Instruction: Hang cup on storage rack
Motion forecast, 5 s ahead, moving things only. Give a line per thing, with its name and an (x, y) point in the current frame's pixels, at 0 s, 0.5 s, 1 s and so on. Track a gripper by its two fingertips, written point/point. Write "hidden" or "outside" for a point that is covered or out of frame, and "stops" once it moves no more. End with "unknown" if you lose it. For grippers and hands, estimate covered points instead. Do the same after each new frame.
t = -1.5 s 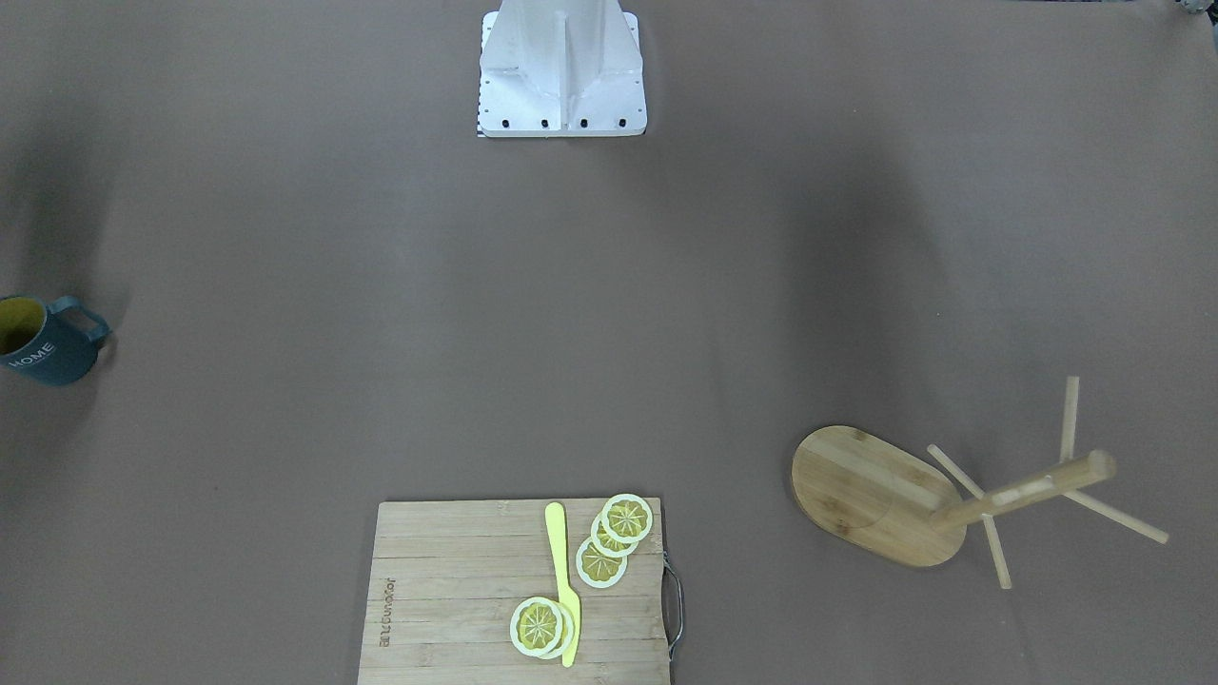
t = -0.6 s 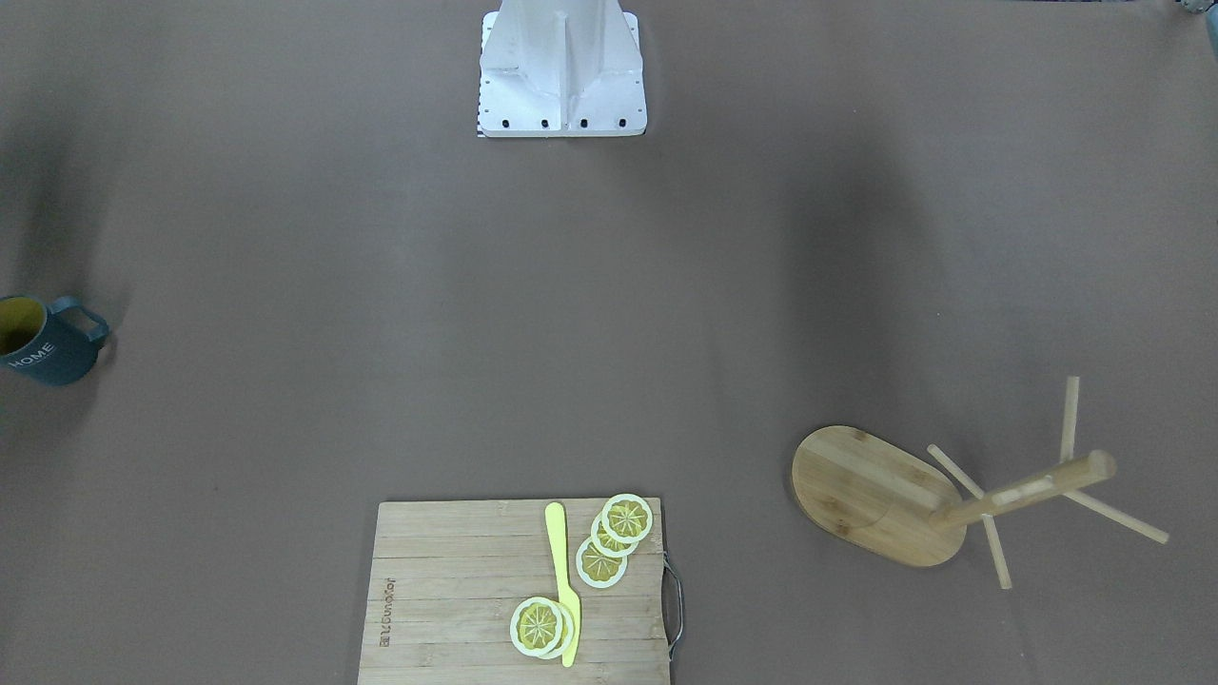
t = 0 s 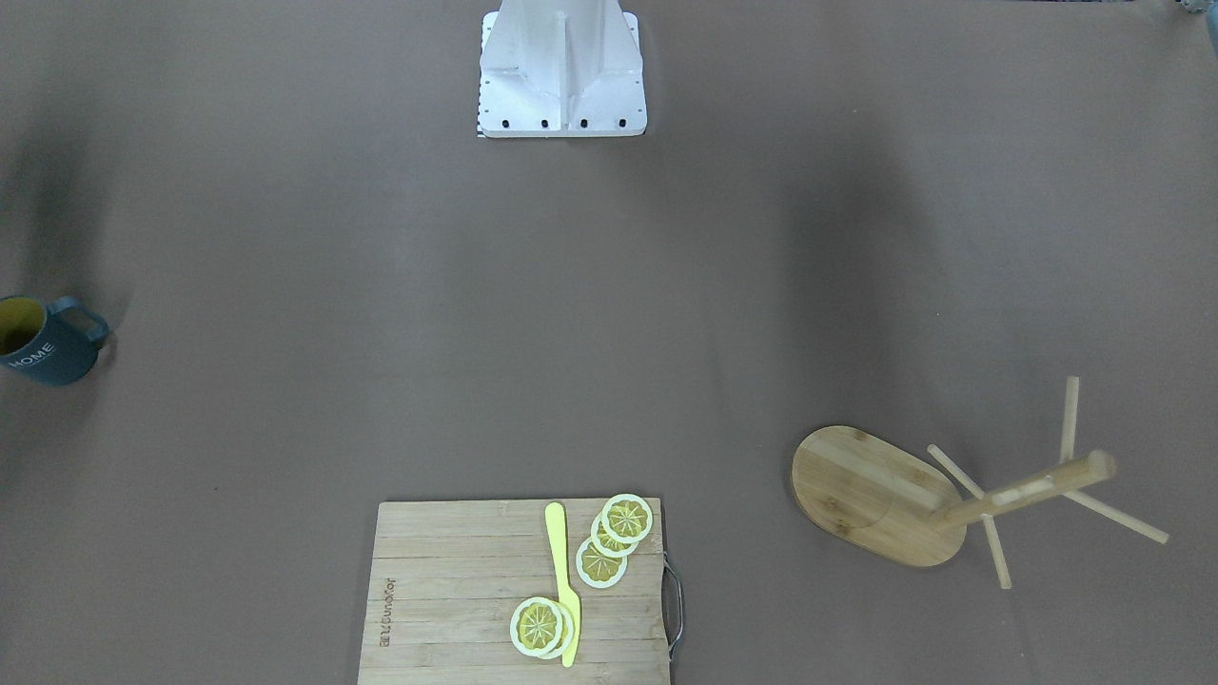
blue mug with yellow interior: (46, 341) (46, 341) (46, 341) (46, 342) (47, 344) (134, 335) (298, 317) (459, 299) (498, 292) (537, 285) (576, 278)
robot's left gripper: outside outside outside outside outside outside outside outside outside outside/(1197, 242) (1084, 283)/(1018, 247)
robot's right gripper: outside outside (13, 337)/outside (35, 337)/outside (21, 342)/outside (21, 345)/(16, 346) (210, 332)/(206, 333) (421, 298)/(417, 299) (522, 279)/(518, 280) (548, 278)/(544, 280) (525, 262)/(471, 285)

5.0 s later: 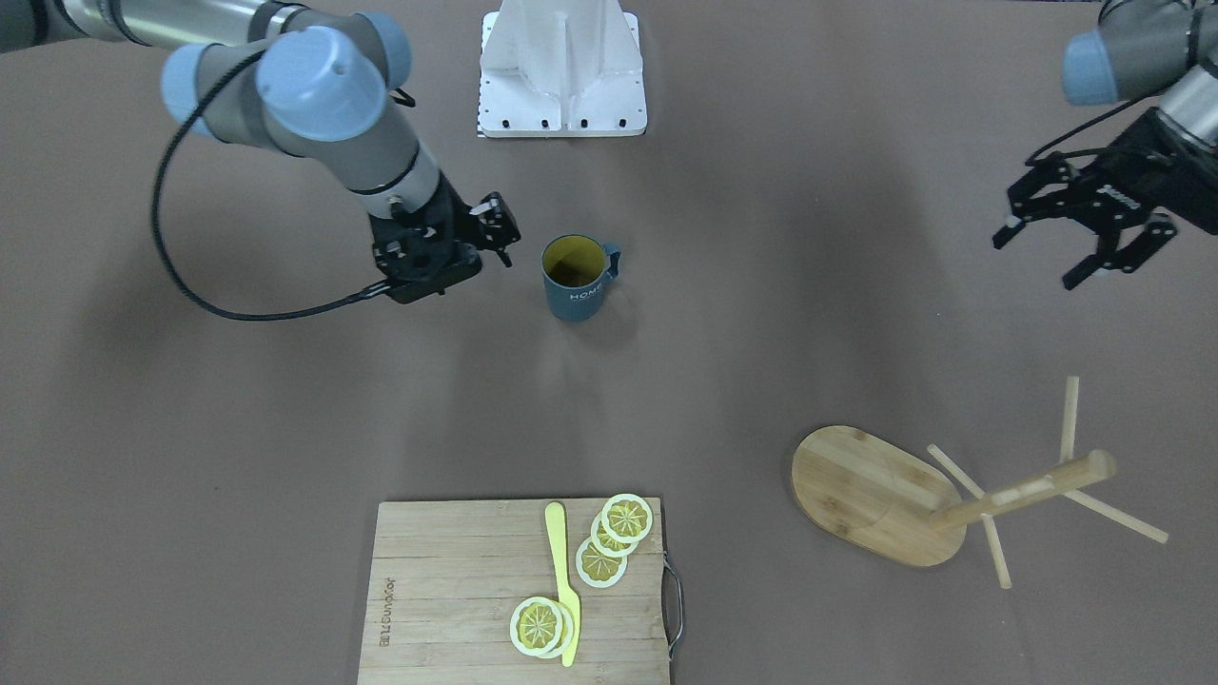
blue mug with yellow interior: (579, 278) (579, 278) (579, 278) (579, 278) (579, 278) (579, 278) (577, 277) (587, 282) (605, 294) (729, 364) (834, 426)
robot's left gripper: (1069, 284)/(1003, 247) (846, 287)/(789, 243) (703, 272)/(659, 226) (653, 254)/(614, 211) (634, 262)/(596, 223) (631, 270)/(598, 237) (623, 272)/(599, 249) (610, 265)/(600, 255) (648, 284)/(636, 274) (762, 343)/(753, 338) (864, 397)/(865, 399)
robot's right gripper: (514, 263)/(457, 287) (235, 321)/(158, 340) outside outside stops

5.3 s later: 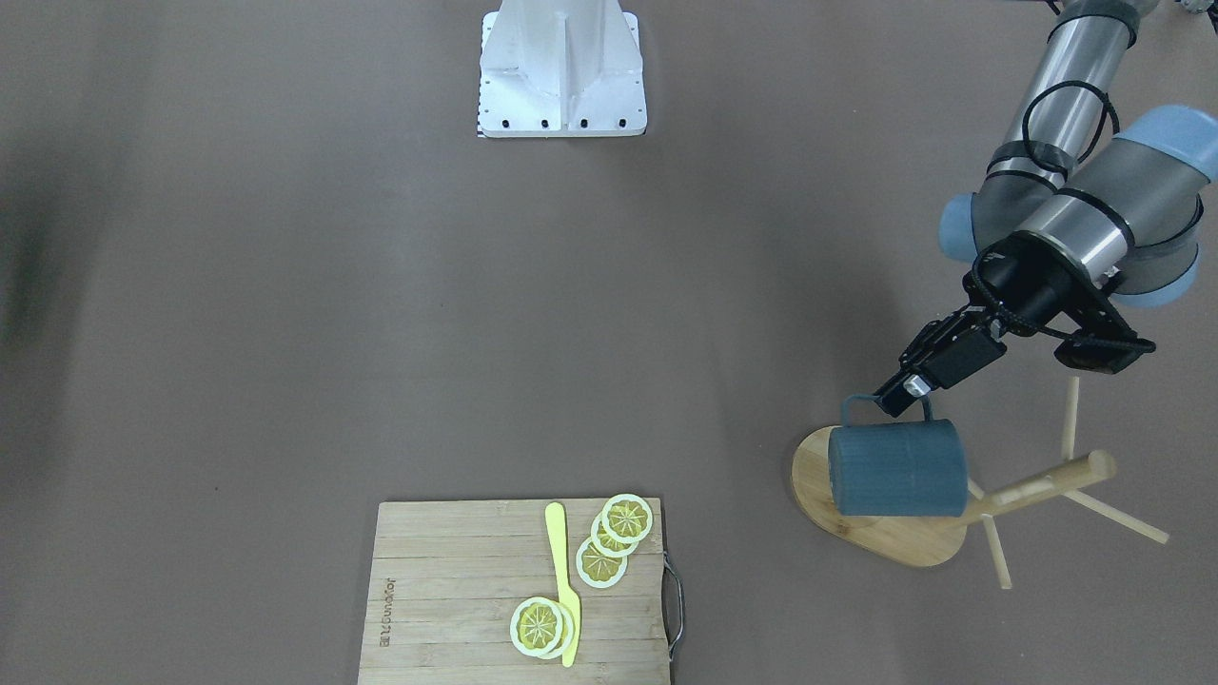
blue mug with yellow interior: (898, 464) (935, 476) (971, 487) (991, 497) (992, 506) (990, 504) (984, 495) (986, 499) stops
robot's left gripper: (883, 407)/(889, 410) (921, 424)/(934, 427) (954, 429)/(972, 434) (962, 421)/(981, 427) (959, 415)/(980, 422) (954, 378)/(1022, 396) (1002, 310)/(1072, 309) (1060, 303)/(1095, 275) (1167, 334)/(1138, 308) outside/(1195, 350) outside/(1197, 349)

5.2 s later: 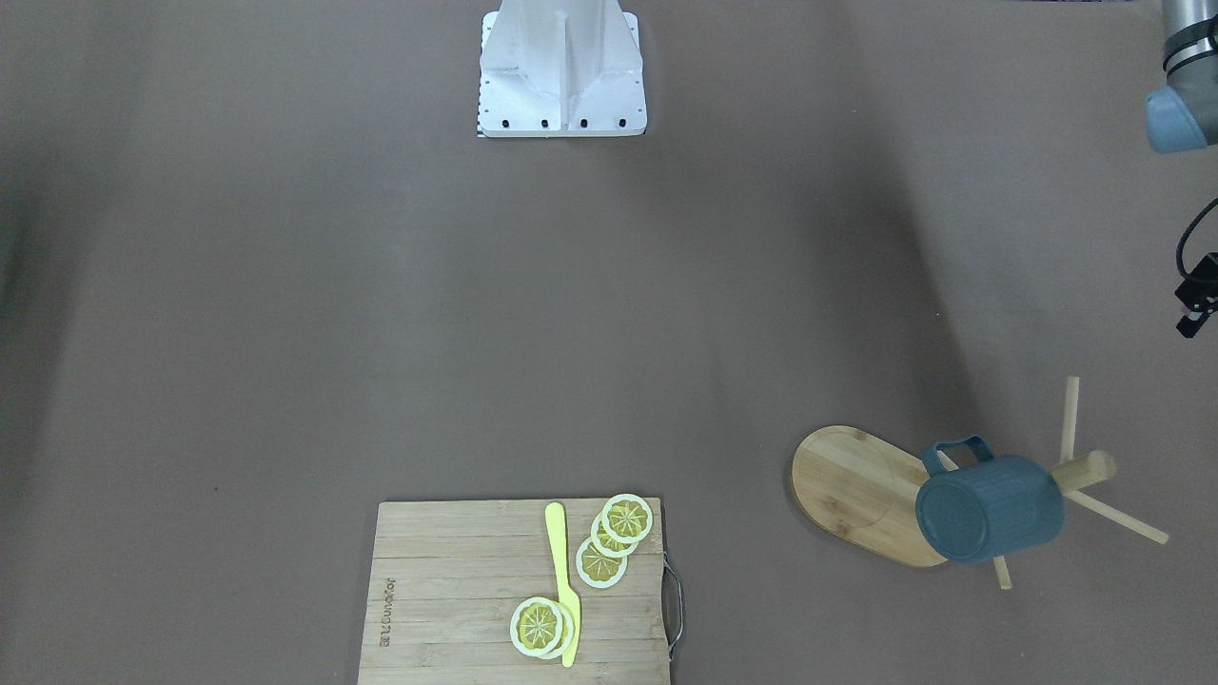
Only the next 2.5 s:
robot's left gripper: outside/(1182, 333) (1181, 275)/(1122, 269) (1182, 259)/(1120, 250) (1207, 258)/(1139, 249) stops

